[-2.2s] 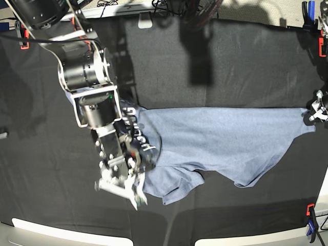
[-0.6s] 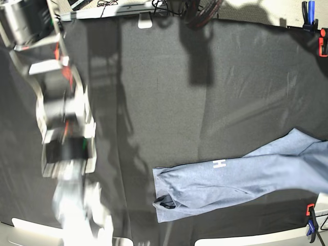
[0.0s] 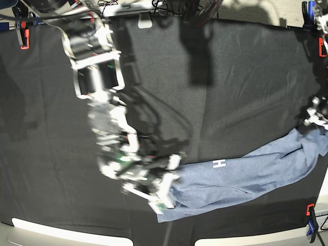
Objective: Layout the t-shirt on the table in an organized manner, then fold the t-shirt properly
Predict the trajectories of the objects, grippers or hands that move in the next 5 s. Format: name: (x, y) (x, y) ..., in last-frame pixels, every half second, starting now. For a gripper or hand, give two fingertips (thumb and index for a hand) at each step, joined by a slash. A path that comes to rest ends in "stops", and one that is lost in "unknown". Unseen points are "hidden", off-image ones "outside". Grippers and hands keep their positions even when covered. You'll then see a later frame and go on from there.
blue t-shirt: (243, 177) (243, 177) (243, 177) (243, 177) (243, 177) (243, 177) (242, 179) (240, 182) (241, 183) (249, 183) (225, 151)
robot's left gripper: (300, 132)/(300, 132) (298, 128)/(298, 128) (298, 128)/(298, 128) (299, 129)/(298, 129) (298, 129)/(298, 129) (297, 127)/(297, 127) (297, 127)/(297, 127) (297, 127)/(297, 127) (312, 196)/(312, 196) outside outside
robot's right gripper: (172, 183)/(164, 187) (168, 202)/(154, 207) (166, 179)/(153, 183) (158, 187)/(158, 187) (163, 215)/(159, 217) (173, 181)/(159, 186) (170, 180)/(161, 183) (171, 180)/(171, 180) outside outside (115, 163)/(115, 163)

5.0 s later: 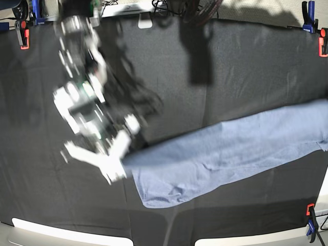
blue t-shirt: (225, 151) (201, 114) (195, 104) (194, 104) (194, 104) (194, 104) (195, 105) stops
human hand: outside outside outside outside outside (9, 143)/(1, 148) (6, 132)/(1, 136) outside outside outside outside
robot's left gripper: outside (325, 66)/(325, 66) outside/(322, 60) outside/(326, 112) (319, 151)/(309, 148) (309, 146)/(299, 144) (301, 134)/(301, 134) outside (314, 146)/(309, 147) (313, 136)/(308, 137) (313, 136)/(308, 137)
robot's right gripper: (115, 163)/(115, 163) (62, 96)/(61, 97) (72, 83)/(58, 88) (75, 123)/(62, 125) (108, 123)/(95, 129) (109, 123)/(96, 128) (109, 123)/(96, 129) (112, 133)/(99, 138) (141, 176)/(129, 180) (129, 176)/(118, 178) (121, 165)/(110, 166)

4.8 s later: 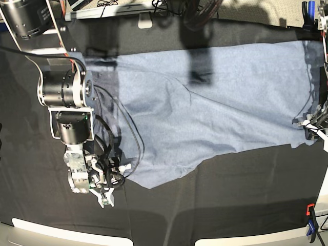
blue t-shirt: (197, 106) (196, 107) (198, 108) (205, 102) (205, 99) stops
human hand: outside outside outside outside outside outside outside (9, 149)/(1, 151) (19, 130)/(5, 129) outside outside
robot's left gripper: (313, 136)/(308, 137) (313, 136)/(308, 137) (313, 137)/(309, 137) (313, 137)/(309, 137) (313, 137)/(309, 137) (313, 137)/(309, 137) (313, 137)/(309, 137) (321, 155)/(313, 156) (313, 141)/(306, 144) (310, 147)/(310, 147) (316, 118)/(315, 118)
robot's right gripper: (116, 169)/(105, 171) (118, 162)/(116, 162) (126, 177)/(125, 177) (126, 108)/(125, 109) (140, 106)/(126, 115) (138, 147)/(123, 151) (140, 144)/(127, 145) (147, 144)/(145, 145) (150, 143)/(148, 144) stops

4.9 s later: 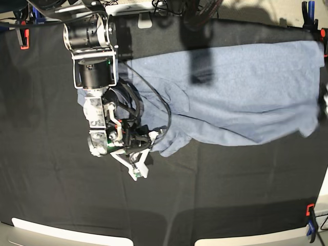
blue t-shirt: (205, 97) (203, 96) (203, 95) (203, 95) (203, 95) (209, 117) (204, 124) (201, 129) (197, 138) (196, 134) (195, 129)
robot's left gripper: (319, 127)/(319, 127) (308, 90)/(303, 92) outside/(323, 118) outside/(321, 113) (315, 108)/(315, 108) outside (321, 167)/(321, 167) (316, 184)/(315, 184) (315, 188)/(315, 188) (317, 185)/(308, 189) (307, 162)/(300, 163)
robot's right gripper: (150, 145)/(149, 146) (151, 145)/(150, 146) (150, 145)/(149, 145) (150, 144)/(149, 144) (152, 143)/(151, 143) (139, 203)/(138, 204) (132, 227)/(131, 227) (130, 223)/(129, 223) (121, 228)/(119, 229) (123, 226)/(109, 229) (140, 220)/(128, 224)

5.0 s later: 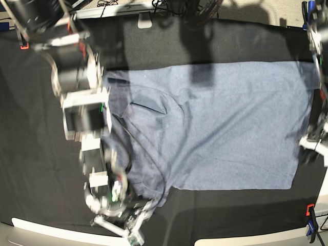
blue t-shirt: (195, 129) (195, 129) (195, 129) (195, 129) (195, 129) (193, 126) (190, 120) (187, 114) (185, 107) (183, 103) (183, 103)
robot's left gripper: (307, 162)/(300, 163) outside/(325, 122) (327, 83)/(319, 82) (324, 73)/(316, 70) (313, 69)/(305, 63) (308, 65)/(303, 57) (307, 69)/(307, 68) (302, 46)/(302, 46) (307, 35)/(304, 31) outside/(319, 58) outside
robot's right gripper: (140, 220)/(128, 224) (136, 168)/(122, 174) (122, 102)/(110, 111) (109, 70)/(101, 81) (100, 81)/(93, 92) (100, 82)/(93, 93) (91, 89)/(91, 90) (73, 69)/(72, 70) (68, 51)/(67, 52) (88, 49)/(81, 58) (84, 107)/(73, 111)

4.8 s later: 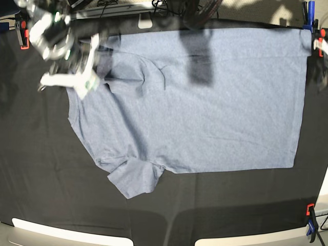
blue t-shirt: (183, 103) (183, 103) (183, 103) (183, 103) (183, 103) (182, 103) (181, 103) (182, 103) (184, 106) (186, 109) (187, 110)
human hand: outside outside (14, 147)/(4, 148) (14, 140)/(4, 141) (13, 132)/(3, 132) outside outside outside outside outside outside
robot's left gripper: outside/(322, 87) outside (318, 168)/(311, 169) (303, 157)/(295, 159) (297, 148)/(290, 150) (283, 152)/(282, 152) (281, 154)/(281, 154) (281, 154)/(281, 154) (281, 154)/(281, 154) (282, 166)/(281, 166) (296, 153)/(296, 153)
robot's right gripper: (89, 85)/(78, 92) (90, 139)/(77, 141) (107, 169)/(95, 170) (115, 166)/(103, 167) (115, 163)/(103, 164) (118, 184)/(100, 185) (114, 195)/(97, 194) (123, 175)/(109, 175) (114, 173)/(113, 173) (115, 198)/(114, 198) (117, 187)/(117, 187)

